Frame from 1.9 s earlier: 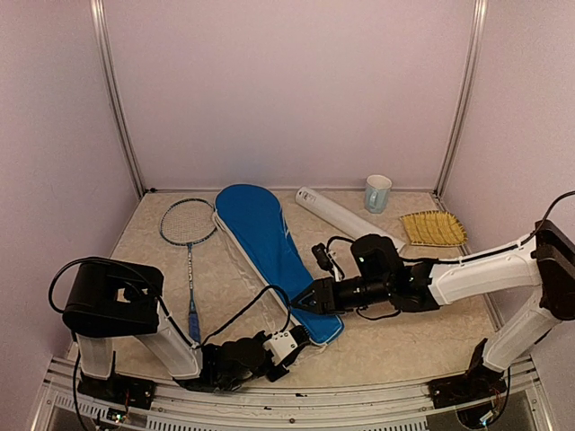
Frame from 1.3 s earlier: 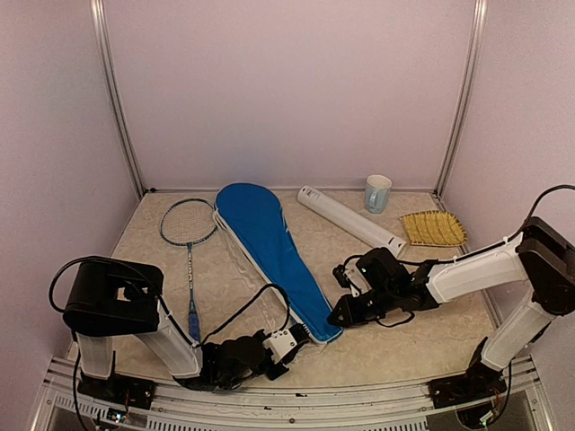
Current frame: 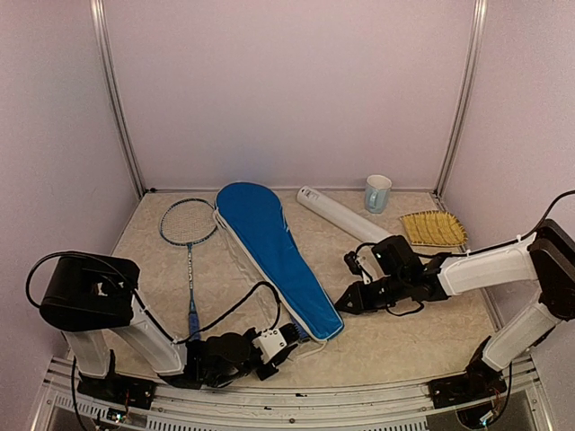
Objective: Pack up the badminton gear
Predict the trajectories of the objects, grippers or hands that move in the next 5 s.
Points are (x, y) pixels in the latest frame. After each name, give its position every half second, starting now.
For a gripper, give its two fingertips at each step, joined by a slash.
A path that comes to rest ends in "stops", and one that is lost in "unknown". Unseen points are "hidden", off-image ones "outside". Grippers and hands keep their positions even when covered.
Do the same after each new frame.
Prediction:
robot's left gripper: (289, 334)/(296, 345) (296, 333)/(301, 341) (313, 323)/(317, 330) (298, 329)/(303, 338) (294, 316)/(299, 323) (311, 310)/(316, 317) (292, 317)/(302, 337) (241, 263)/(261, 273) (176, 261)/(200, 252) (168, 274)/(192, 263) (176, 274)/(195, 267)
robot's right gripper: (336, 306)/(342, 306) (334, 315)/(336, 315) (332, 315)/(333, 315) (331, 315)/(335, 315) (329, 309)/(330, 309) (327, 311)/(327, 311) (335, 320)/(341, 319) (298, 266)/(311, 260) (255, 287)/(271, 272) (270, 282)/(271, 282) (271, 271)/(274, 269)

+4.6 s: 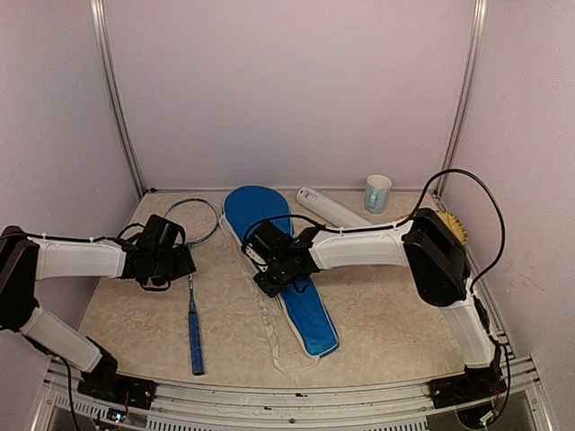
robot's left gripper: (171, 272)/(192, 262) (176, 275)/(195, 269) (178, 275)/(196, 269) (178, 275)/(197, 268) (178, 274)/(197, 267) (180, 273)/(198, 267) (183, 274)/(198, 268) (209, 259)/(224, 251) (234, 246)/(247, 238) (237, 250)/(249, 242) (245, 248)/(257, 241)
robot's right gripper: (269, 281)/(270, 281) (269, 270)/(273, 268) (261, 270)/(272, 264) (265, 275)/(271, 271) (272, 270)/(276, 267) (275, 261)/(275, 260) (271, 263)/(272, 263) (268, 258)/(269, 258) stops

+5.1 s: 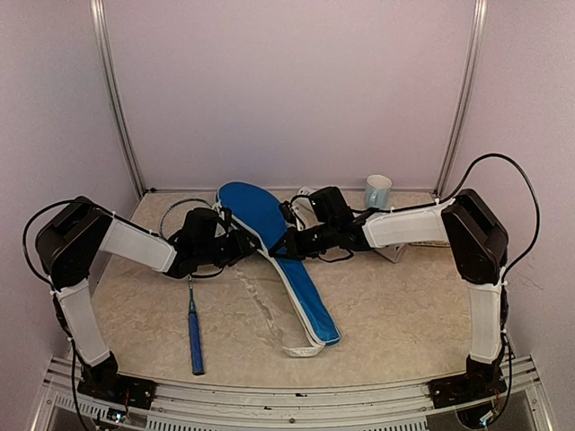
blue-handled badminton racket: (190, 273) (190, 273) (190, 273) (188, 273) (184, 272) (187, 271) (194, 291) (200, 313) (206, 314) (214, 310) (223, 304)
robot's left gripper: (251, 250)/(261, 244) (243, 262)/(244, 261) (204, 250)/(219, 245) (179, 282)/(191, 279) (185, 274)/(186, 274) (182, 258)/(183, 258) (192, 295)/(194, 295) (192, 335)/(193, 335) (199, 329)/(201, 330) (212, 316)/(213, 316) (224, 313)/(225, 313)
robot's right gripper: (270, 254)/(270, 254) (280, 242)/(280, 242) (280, 245)/(280, 245) (275, 252)/(275, 252) (274, 253)/(275, 253) (275, 253)/(275, 253) (275, 253)/(275, 253) (276, 253)/(276, 253) (275, 253)/(276, 253) (273, 251)/(274, 251) (267, 246)/(267, 246)

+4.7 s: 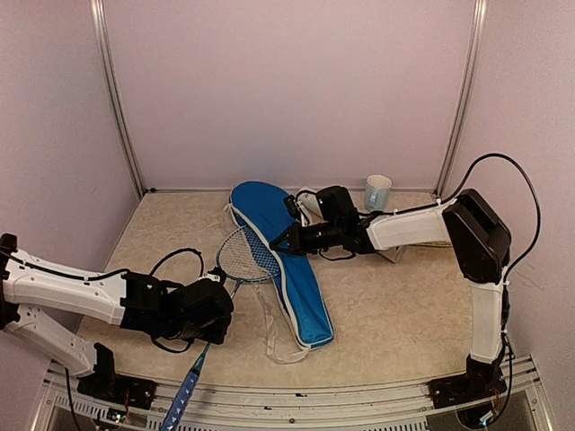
blue racket bag: (277, 256) (271, 263) (272, 268) (276, 270) (277, 270) (277, 270) (277, 270) (277, 270) (277, 270) (278, 269) (281, 265)
blue-handled badminton racket: (222, 315) (223, 297) (239, 279) (249, 279) (250, 280) (254, 280) (259, 280) (265, 280) (265, 280) (267, 276) (273, 267)
robot's left gripper: (221, 322)/(222, 322) (225, 298)/(226, 298) (243, 273)/(245, 273) (242, 278)/(257, 275) (231, 318)/(251, 325) (231, 382)/(241, 393) (251, 379)/(259, 387) (262, 368)/(272, 381) (266, 376)/(274, 393) (275, 369)/(281, 381) (281, 354)/(286, 362)
robot's right gripper: (271, 247)/(271, 247) (261, 252)/(261, 252) (258, 266)/(258, 266) (268, 276)/(271, 276) (296, 271)/(307, 270) (324, 303)/(334, 302) (324, 315)/(331, 315) (325, 317)/(331, 317) (324, 318)/(331, 318) (322, 322)/(328, 321) (320, 320)/(325, 319)

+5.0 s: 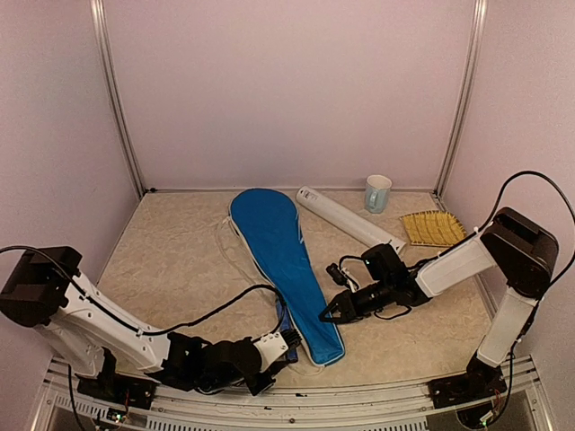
robot's left gripper: (283, 354)/(288, 362) (294, 353)/(298, 361) (305, 345)/(309, 352) (301, 340)/(309, 357) (257, 318)/(271, 329) (271, 323)/(278, 325) (289, 322)/(296, 323) (306, 316)/(313, 317) (288, 322)/(297, 323) (301, 321)/(308, 322) (271, 305)/(284, 309)
robot's right gripper: (320, 319)/(325, 319) (318, 319)/(320, 319) (316, 319)/(316, 319) (316, 325)/(323, 324) (314, 310)/(325, 306) (316, 307)/(327, 303) (321, 322)/(329, 321) (315, 324)/(323, 323) (313, 323)/(321, 323) (311, 322)/(320, 322) (311, 319)/(323, 315)

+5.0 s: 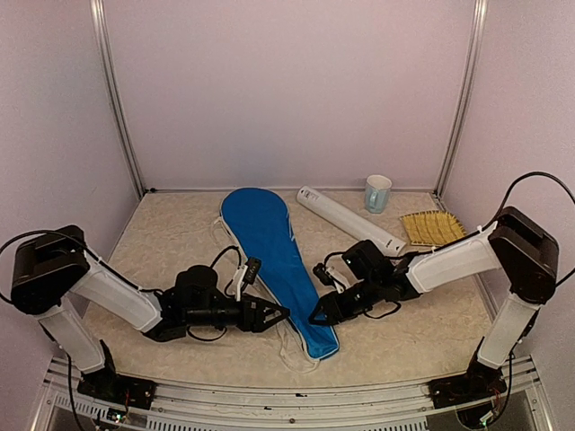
blue racket bag: (273, 262) (273, 262) (269, 262) (284, 268) (284, 268) (286, 270) (303, 292) (308, 295) (314, 296) stops
robot's left gripper: (275, 308)/(288, 312) (226, 276)/(238, 271) (203, 236)/(218, 233) (197, 236)/(208, 234) (200, 235)/(211, 234) (211, 244)/(220, 243) (229, 260)/(237, 261) (227, 262)/(236, 265) (238, 259)/(245, 264) (248, 261)/(249, 261) (259, 275)/(260, 276)
robot's right gripper: (310, 320)/(322, 317) (294, 293)/(300, 289) (281, 305)/(288, 299) (306, 310)/(315, 301) (265, 293)/(279, 278) (279, 290)/(280, 290) (300, 320)/(301, 319) (306, 325)/(306, 324) (310, 325)/(310, 324) stops

